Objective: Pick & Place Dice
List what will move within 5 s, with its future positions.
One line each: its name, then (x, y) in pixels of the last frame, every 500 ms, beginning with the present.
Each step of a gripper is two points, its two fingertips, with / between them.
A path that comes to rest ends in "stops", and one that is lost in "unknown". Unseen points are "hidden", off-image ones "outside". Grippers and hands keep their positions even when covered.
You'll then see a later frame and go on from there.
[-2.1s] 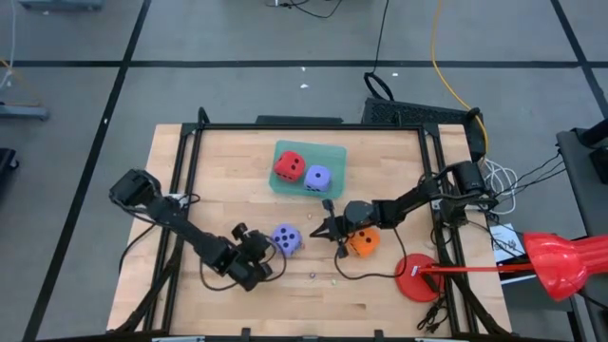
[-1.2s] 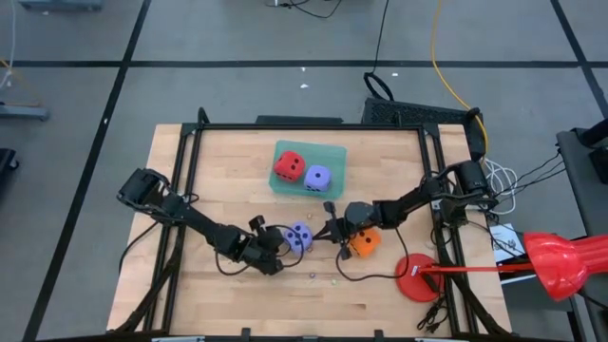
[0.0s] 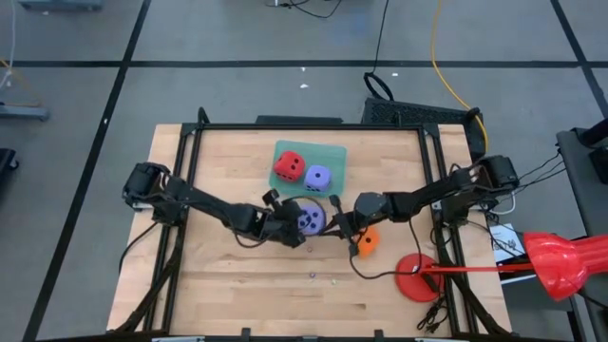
large purple die: (309, 220) (316, 190) (318, 177) (319, 168) (319, 161) stops
large purple die: (317, 179) hidden hidden hidden (320, 180) (323, 180) (326, 180) stops
large red die: (289, 166) (290, 166) (291, 168) (293, 170) (295, 172) stops
robot's left gripper: (303, 213)/(303, 213) (309, 189)/(309, 190) (307, 166)/(307, 166) (307, 162)/(308, 163) (308, 167)/(308, 167) (305, 165)/(306, 166) (304, 170)/(305, 171) (307, 168)/(308, 169) (305, 165)/(305, 166) (270, 172)/(271, 173) (264, 207)/(264, 207)
robot's right gripper: (316, 222)/(316, 222) (317, 201)/(317, 201) (320, 174)/(320, 174) (322, 167)/(322, 167) (323, 166)/(323, 166) (323, 166)/(323, 166) (326, 160)/(326, 160) (331, 157)/(331, 157) (330, 159)/(330, 159) (361, 164)/(361, 164) (366, 180)/(366, 180)

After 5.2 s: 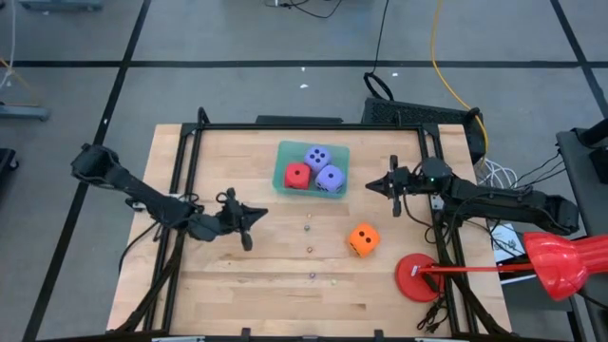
large orange die: (363, 240) (363, 240) (363, 240) (363, 240) (363, 240) (363, 240) (345, 234) (332, 233) (328, 234) (329, 233) (328, 227)
robot's left gripper: (268, 212)/(268, 212) (280, 214)/(280, 215) (286, 217)/(286, 218) (308, 226)/(308, 227) (303, 222)/(303, 223) (297, 214)/(297, 215) (293, 216)/(293, 217) (297, 225)/(297, 226) (310, 236)/(310, 237) (320, 235)/(320, 235) (325, 234)/(326, 235)
robot's right gripper: (366, 184)/(366, 184) (366, 186)/(366, 186) (367, 196)/(367, 196) (369, 198)/(369, 198) (379, 232)/(379, 232) (382, 250)/(382, 250) (358, 234)/(358, 234) (343, 229)/(343, 229) (341, 231)/(341, 231) (340, 231)/(340, 231) (331, 220)/(331, 220)

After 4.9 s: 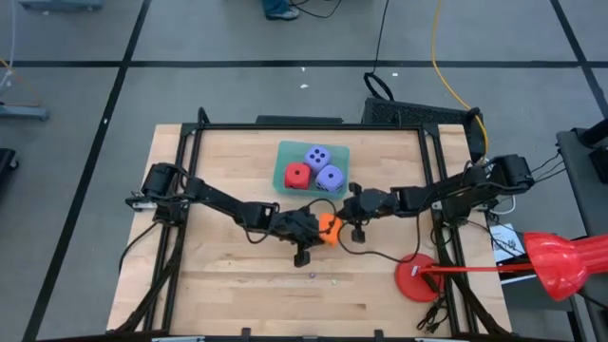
large orange die: (329, 228) (326, 222) (326, 197) (326, 178) (325, 170) (324, 172) (320, 168) (312, 161) (307, 158) (306, 161) (303, 164)
robot's left gripper: (326, 236)/(326, 236) (323, 227)/(323, 228) (320, 209)/(320, 210) (316, 175)/(317, 175) (315, 176)/(315, 177) (316, 177)/(317, 178) (313, 168)/(313, 169) (304, 167)/(304, 168) (298, 167)/(298, 168) (298, 168)/(299, 168) (294, 161)/(295, 162)
robot's right gripper: (332, 220)/(332, 220) (330, 215)/(330, 215) (330, 197)/(330, 197) (329, 182)/(329, 182) (331, 169)/(331, 169) (333, 166)/(333, 166) (332, 168)/(332, 168) (314, 158)/(314, 158) stops

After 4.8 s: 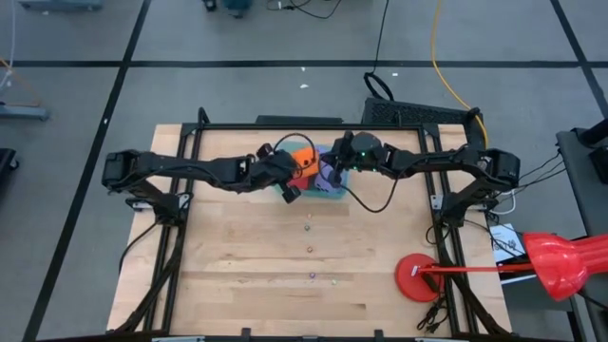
robot's left gripper: (297, 164)/(297, 165) (289, 161)/(289, 161) (286, 164)/(287, 164) (284, 166)/(284, 166) (300, 189)/(300, 189) (303, 177)/(303, 177) (305, 178)/(305, 178) (256, 173)/(256, 173) (247, 176)/(247, 176) (243, 180)/(243, 180) (245, 184)/(245, 184)
robot's right gripper: (317, 160)/(317, 160) (315, 163)/(315, 163) (316, 164)/(316, 164) (322, 165)/(322, 165) (350, 167)/(350, 167) (360, 181)/(360, 181) (359, 186)/(359, 186) (359, 190)/(359, 190) (359, 189)/(359, 189) (371, 178)/(371, 178) (379, 172)/(379, 172)

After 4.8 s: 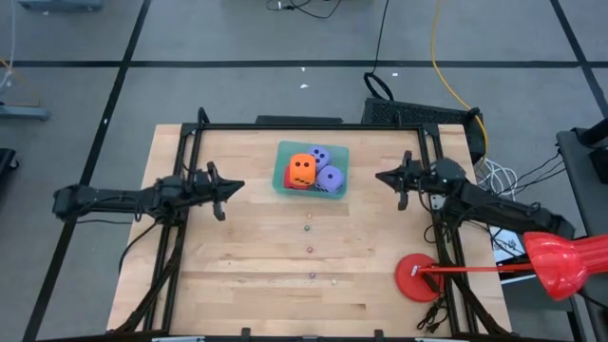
robot's left gripper: (245, 183)/(245, 183) (245, 186)/(245, 186) (246, 189)/(246, 190) (247, 195)/(247, 197) (247, 200)/(246, 202) (246, 205)/(246, 206) (246, 192)/(246, 194) (246, 194)/(246, 195) (245, 186)/(246, 187) stops
robot's right gripper: (376, 174)/(376, 174) (382, 172)/(382, 172) (380, 175)/(380, 175) (380, 177)/(380, 177) (380, 190)/(380, 190) (379, 195)/(379, 195) (377, 197)/(377, 197) (372, 198)/(372, 198) (357, 212)/(357, 212) (348, 232)/(347, 225) (343, 261)/(341, 249)

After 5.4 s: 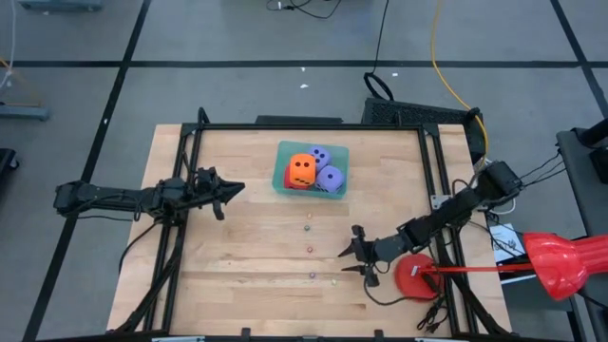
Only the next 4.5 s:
tiny pale green die: (333, 281) (333, 281) (333, 281) (333, 280) (332, 278) (337, 257) (344, 231) (353, 204) (366, 187) (374, 181)
robot's right gripper: (341, 269)/(338, 257) (334, 284)/(331, 272) (337, 284)/(335, 273) (333, 284)/(331, 272) (332, 282)/(331, 275) (329, 282)/(329, 279) (331, 261)/(330, 257) (355, 201)/(354, 197) (370, 184)/(370, 181) (374, 183)/(374, 180)

